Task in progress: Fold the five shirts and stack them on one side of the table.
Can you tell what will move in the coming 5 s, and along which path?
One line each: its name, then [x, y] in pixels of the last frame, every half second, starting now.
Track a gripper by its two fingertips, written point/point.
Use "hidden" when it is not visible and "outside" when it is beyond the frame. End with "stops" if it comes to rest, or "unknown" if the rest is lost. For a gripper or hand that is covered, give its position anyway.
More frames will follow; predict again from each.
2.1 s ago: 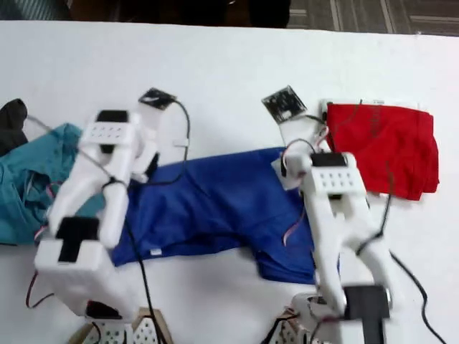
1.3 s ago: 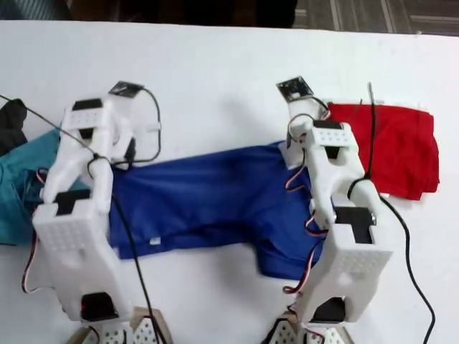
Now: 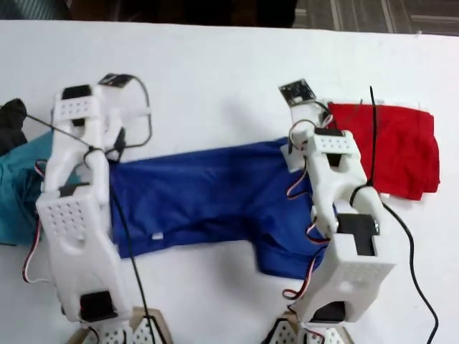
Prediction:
blue shirt: [229, 199] [229, 199] [229, 199] [229, 201] [228, 204] [228, 204] [228, 204] [228, 204] [226, 199] [223, 192] [219, 184]
left gripper: [113, 165]/[105, 164] [104, 159]/[90, 159] [118, 172]/[103, 169] [143, 230]/[129, 223] [139, 234]/[125, 227] [137, 232]/[128, 228] [137, 232]/[128, 228] [134, 215]/[122, 209] [133, 192]/[121, 186] [136, 173]/[126, 169] [139, 155]/[130, 152]
right gripper: [301, 161]/[310, 158] [300, 151]/[316, 148] [303, 170]/[318, 166] [285, 226]/[301, 219] [286, 238]/[301, 229] [272, 254]/[283, 242] [271, 262]/[280, 249] [283, 218]/[295, 207] [284, 190]/[297, 182] [280, 175]/[291, 170] [276, 161]/[285, 157]

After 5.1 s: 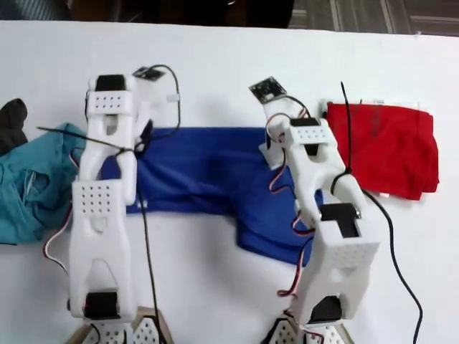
blue shirt: [219, 183] [217, 179] [217, 180] [216, 182] [216, 182] [216, 182] [216, 182] [216, 182] [215, 183] [214, 186] [210, 179]
left gripper: [139, 151]/[131, 149] [142, 146]/[131, 144] [141, 176]/[128, 172] [134, 192]/[121, 188] [130, 195]/[120, 192] stops
right gripper: [275, 158]/[283, 155] [265, 152]/[278, 146] [260, 189]/[274, 181] [264, 225]/[278, 216] [271, 236]/[283, 225] [269, 247]/[280, 236] [266, 258]/[276, 246] [265, 255]/[273, 247] [265, 248]/[270, 242] [268, 239]/[273, 233] [274, 204]/[279, 198]

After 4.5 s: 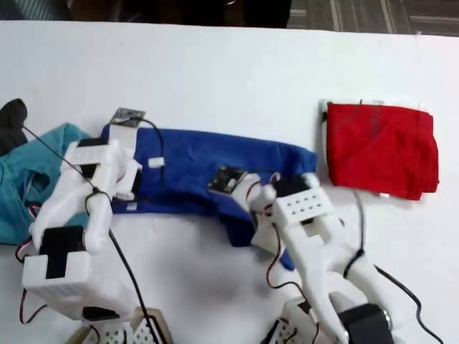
blue shirt: [214, 186] [210, 179] [208, 176] stops
left gripper: [128, 194]/[120, 193] [128, 194]/[120, 193] [128, 194]/[120, 193] [128, 194]/[120, 193] [128, 194]/[120, 193] [128, 194]/[120, 193] [128, 194]/[120, 193] [129, 194]/[120, 193] [129, 194]/[120, 193] [129, 194]/[120, 193] [116, 176]/[100, 176]
right gripper: [268, 239]/[273, 233] [274, 204]/[279, 198] [282, 172]/[287, 166] [280, 170]/[289, 161] [260, 190]/[271, 179] [245, 186]/[255, 178] [261, 172]/[273, 165] [283, 176]/[295, 169] [299, 189]/[310, 181] [315, 202]/[324, 194] [322, 217]/[332, 209]

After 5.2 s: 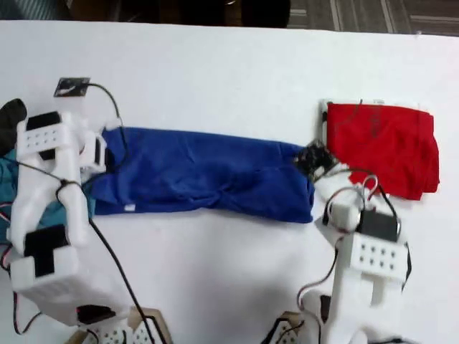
blue shirt: [207, 176] [207, 176] [207, 176] [208, 175] [214, 174] [237, 171] [257, 167] [260, 170] [262, 173] [262, 175] [263, 178]
left gripper: [109, 166]/[90, 168] [112, 164]/[93, 166] [115, 161]/[96, 163] [112, 161]/[105, 161] [139, 153]/[132, 152] [194, 140]/[187, 137] [255, 143]/[249, 138] [279, 152]/[274, 147] [299, 161]/[293, 154] [293, 167]/[283, 156] [259, 161]/[251, 154]
right gripper: [324, 224]/[335, 216] [329, 242]/[340, 235] [334, 259]/[345, 254] [337, 266]/[348, 262] stops

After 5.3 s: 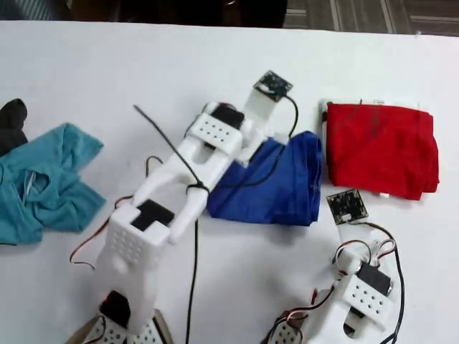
left gripper: [238, 157]/[231, 152] [217, 153]/[210, 148] [219, 150]/[212, 146] [222, 148]/[214, 144] [222, 149]/[215, 144] [222, 149]/[215, 145] [222, 149]/[215, 145] [222, 149]/[215, 145] [223, 149]/[215, 145] [224, 149]/[217, 145] [232, 150]/[225, 146]
right gripper: [338, 266]/[349, 262] [338, 266]/[349, 262] [313, 240]/[325, 235] [288, 215]/[301, 207] [297, 222]/[310, 215] [307, 222]/[321, 216] [304, 191]/[319, 186] [286, 159]/[299, 155] [298, 161]/[307, 159] [312, 169]/[319, 167] [311, 179]/[319, 177]

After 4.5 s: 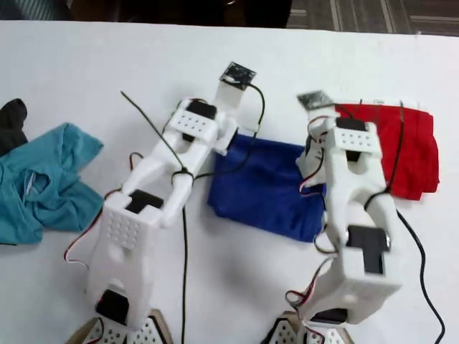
blue shirt: [270, 186] [270, 187] [270, 187] [264, 183] [257, 178] [255, 177] [255, 177] [255, 177] [255, 177] [259, 174] [263, 170]
left gripper: [224, 149]/[217, 145] [232, 150]/[225, 146] [240, 150]/[234, 146] [233, 145]/[224, 140] [222, 138]/[211, 133] [200, 130]/[184, 125] [173, 142]/[156, 138] [146, 154]/[128, 151] [119, 166]/[100, 165] [121, 171]/[104, 170] [123, 173]/[106, 171]
right gripper: [312, 169]/[319, 167] [311, 179]/[319, 177] [310, 189]/[318, 187] [303, 183]/[314, 180] [295, 172]/[309, 168] [277, 175]/[291, 168] [274, 179]/[287, 173] [272, 184]/[283, 178] [269, 188]/[278, 183] [293, 165]/[301, 162] [311, 140]/[318, 138]

